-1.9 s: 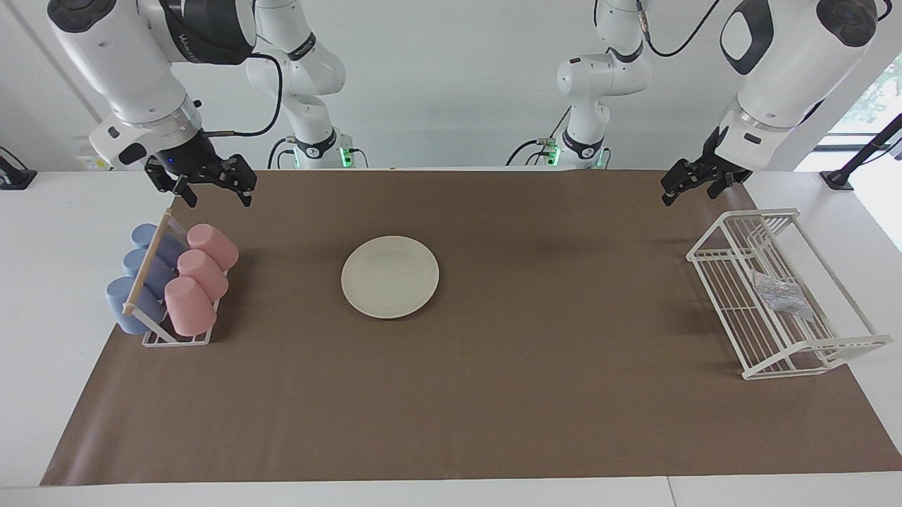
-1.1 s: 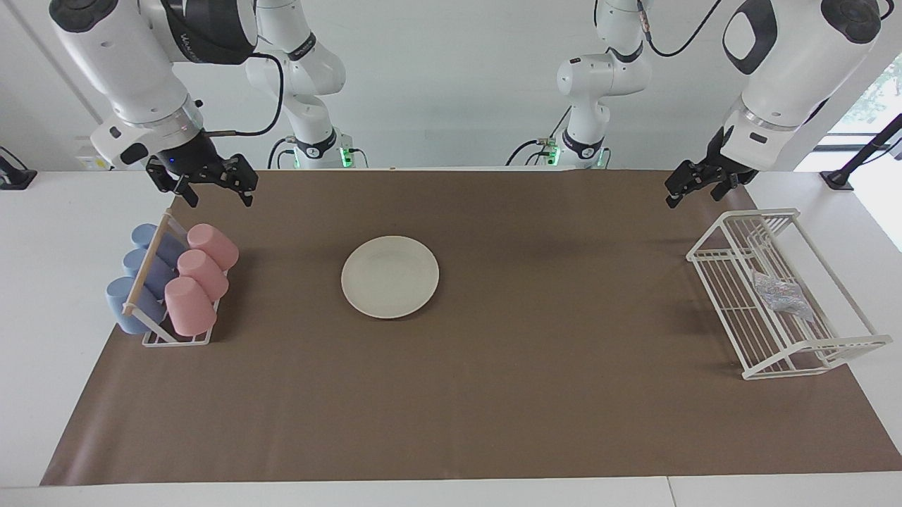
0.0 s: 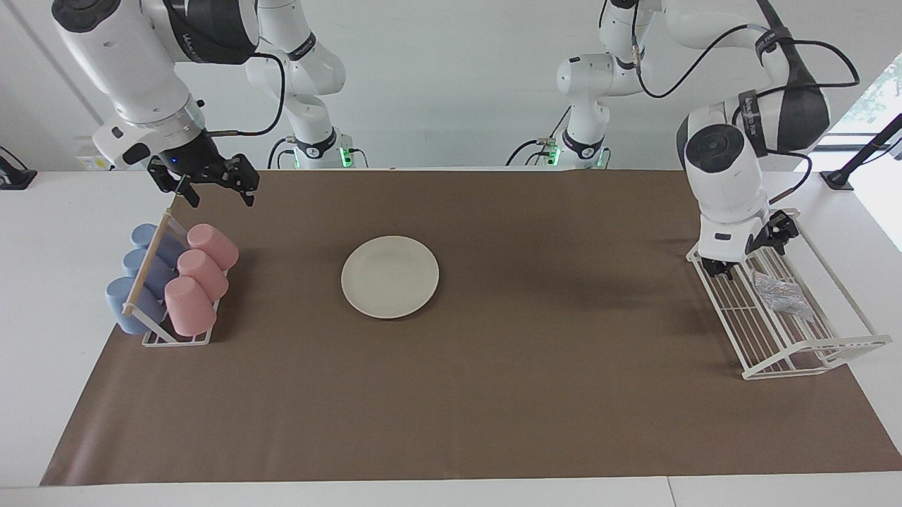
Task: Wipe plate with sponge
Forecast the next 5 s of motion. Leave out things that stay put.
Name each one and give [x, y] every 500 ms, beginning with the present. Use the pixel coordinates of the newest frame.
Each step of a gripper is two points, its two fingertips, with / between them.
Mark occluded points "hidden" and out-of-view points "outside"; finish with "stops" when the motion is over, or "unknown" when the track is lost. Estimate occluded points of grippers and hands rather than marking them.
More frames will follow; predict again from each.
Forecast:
silver mesh sponge: [781, 294] [781, 294] [781, 295] [786, 299] [790, 303] [780, 295] [738, 268] [646, 233] [582, 211] [535, 196] [498, 190]
robot's left gripper: [731, 273]/[779, 249] [751, 302]/[797, 277] [746, 308]/[787, 284] [755, 306]/[784, 289] [777, 299]/[780, 297] [782, 295]/[785, 294] [726, 258]/[729, 257] [650, 232]/[652, 231] [586, 207]/[587, 207] [540, 191]/[541, 191] [507, 185]/[507, 187]
robot's right gripper: [198, 203]/[249, 203] [198, 203]/[249, 203] [199, 204]/[250, 203] [205, 204]/[256, 202] [205, 204]/[256, 202] [205, 203]/[256, 202] [205, 203]/[256, 201] [205, 202]/[256, 201] [244, 193]/[290, 202] [292, 170]/[327, 191] [384, 138]/[399, 170]

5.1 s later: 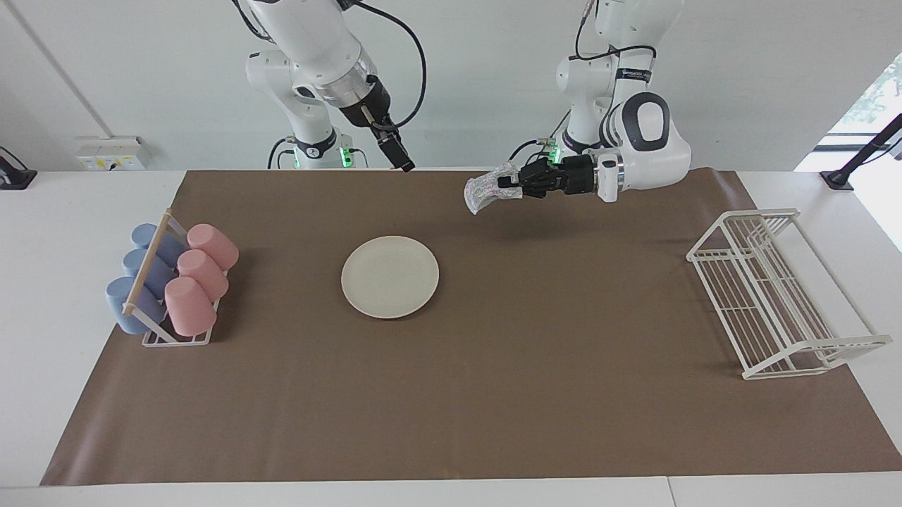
silver mesh sponge: [490, 189] [464, 187] [464, 187] [464, 187] [465, 187] [465, 187] [465, 188] [465, 189] [465, 190] [440, 212] [417, 253]
robot's left gripper: [500, 184]/[500, 185] [472, 181]/[472, 182] [472, 182]/[472, 183] [472, 182]/[472, 183] [473, 181]/[473, 183] [473, 181]/[473, 182] [474, 181]/[474, 182] [474, 181]/[474, 182] [475, 182]/[475, 183] [479, 170]/[480, 188] [486, 178]/[489, 198]
robot's right gripper: [394, 136]/[409, 169] [425, 149]/[434, 181] [470, 150]/[476, 180] [457, 159]/[467, 187] [445, 163]/[458, 190] [446, 175]/[457, 201] [455, 183]/[463, 211] [465, 184]/[472, 203] [468, 194]/[469, 198] [442, 215]/[443, 218] [417, 259]/[419, 262]

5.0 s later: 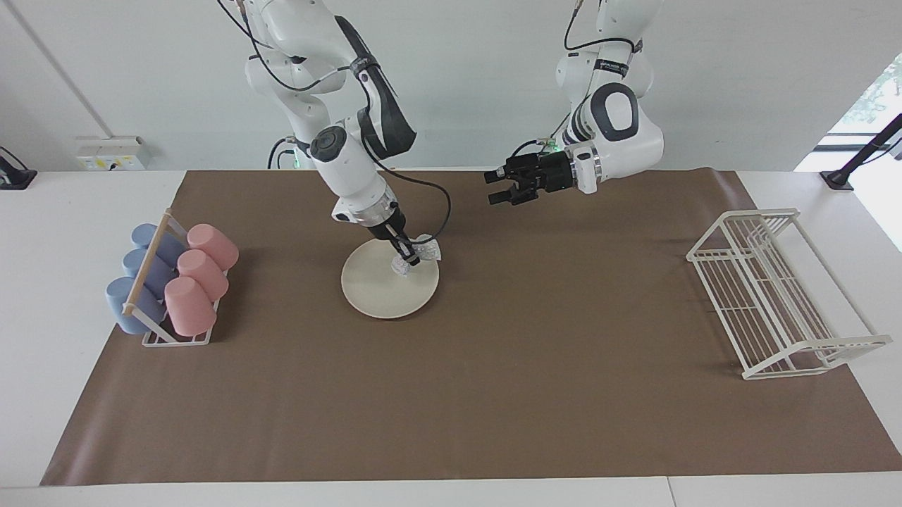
silver mesh sponge: [416, 256] [408, 265] [395, 270] [391, 272] [405, 266] [402, 269] [395, 272] [406, 267] [415, 264] [395, 275] [403, 270]
robot's left gripper: [487, 180]/[490, 200] [496, 197]/[506, 214] [521, 214]/[535, 226] [527, 217]/[544, 227] [527, 218]/[544, 227] [530, 220]/[547, 229] [530, 220]/[547, 229] [530, 220]/[547, 229] [534, 222]/[551, 231] stops
robot's right gripper: [415, 261]/[416, 263] [406, 268]/[408, 271] [391, 275]/[393, 278] [384, 278]/[386, 281] [409, 269]/[411, 271] [401, 274]/[402, 276] [389, 279]/[390, 281] [409, 270]/[411, 272] [414, 268]/[415, 270] [392, 279]/[394, 281] [397, 277]/[398, 279]

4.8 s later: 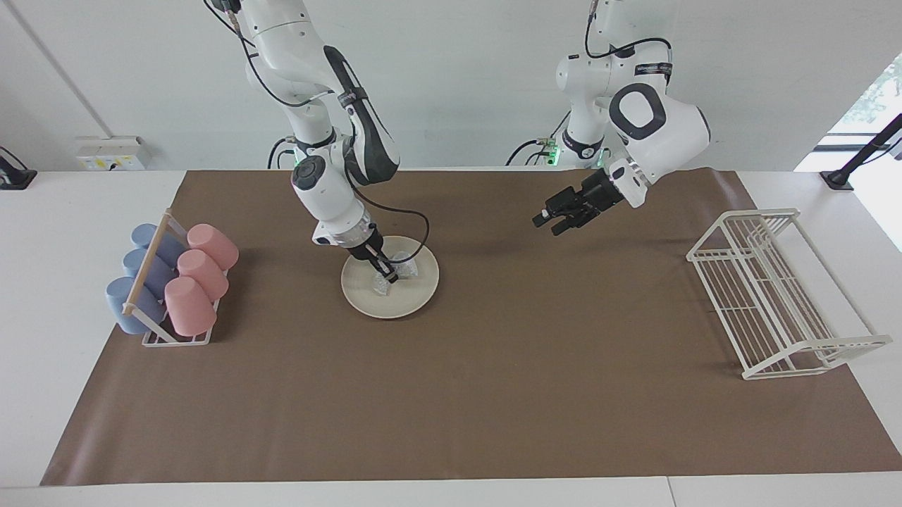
silver mesh sponge: [395, 275] [421, 262] [447, 251] [470, 231] [480, 223] [481, 223] [481, 223] [480, 224] [483, 225] [494, 234] [512, 245]
robot's left gripper: [536, 224]/[553, 232] [537, 225]/[553, 232] [537, 225]/[553, 232] [530, 216]/[546, 226] [530, 197]/[541, 220] [502, 203]/[512, 227] [493, 209]/[499, 222] [492, 216]/[492, 217] [493, 217]/[493, 218] [509, 227]/[510, 228] [524, 239]/[525, 239]
robot's right gripper: [392, 278]/[394, 281] [417, 266]/[419, 269] [443, 260]/[443, 263] [464, 237]/[465, 241] [478, 227]/[479, 230] [479, 227]/[480, 230] [479, 227]/[480, 230] [478, 228]/[479, 231] [460, 223]/[472, 243] [381, 213]/[410, 234] [307, 190]/[346, 203]

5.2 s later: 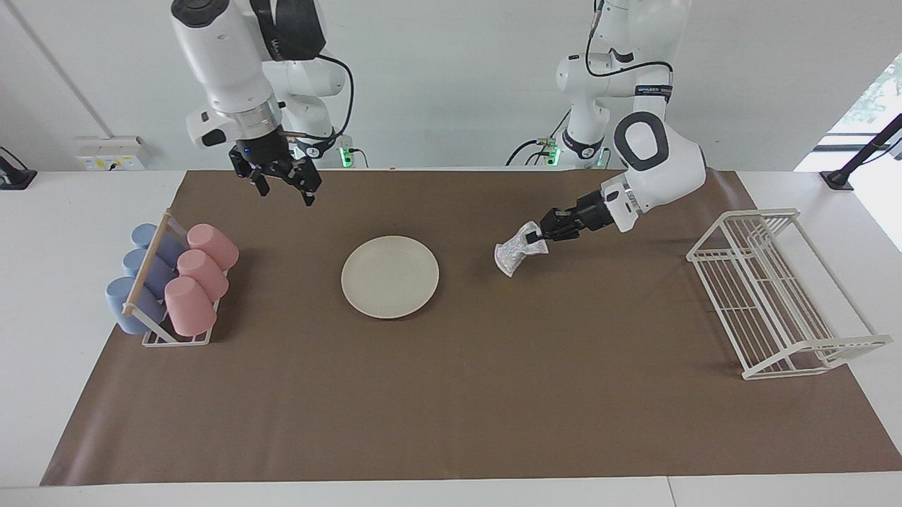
silver mesh sponge: [519, 249] [551, 264] [594, 276] [652, 267] [724, 246] [764, 250] [794, 256] [785, 271] [775, 277] stops
robot's left gripper: [530, 241]/[530, 242] [558, 256]/[559, 256] [595, 264]/[597, 264] [647, 253]/[649, 252] [720, 227]/[722, 226] [773, 222]/[776, 221] [775, 253]/[777, 252] [770, 264]/[772, 263] [760, 270]/[762, 268] [752, 275]/[762, 270] [730, 284]/[769, 260]
robot's right gripper: [267, 194]/[309, 203] [237, 203]/[285, 199] [211, 216]/[263, 209] [189, 215]/[241, 211] [193, 204]/[243, 201] [189, 206]/[239, 203] [176, 205]/[226, 203] stops

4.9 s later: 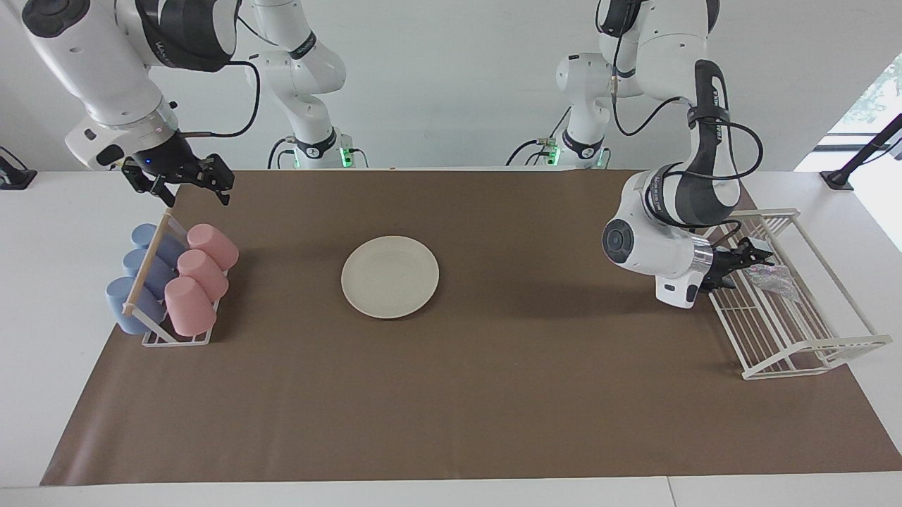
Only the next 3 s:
robot's left gripper: [735, 282]/[770, 261] [723, 281]/[765, 253] [707, 254]/[750, 231] [698, 208]/[739, 193] [668, 198]/[712, 192] stops

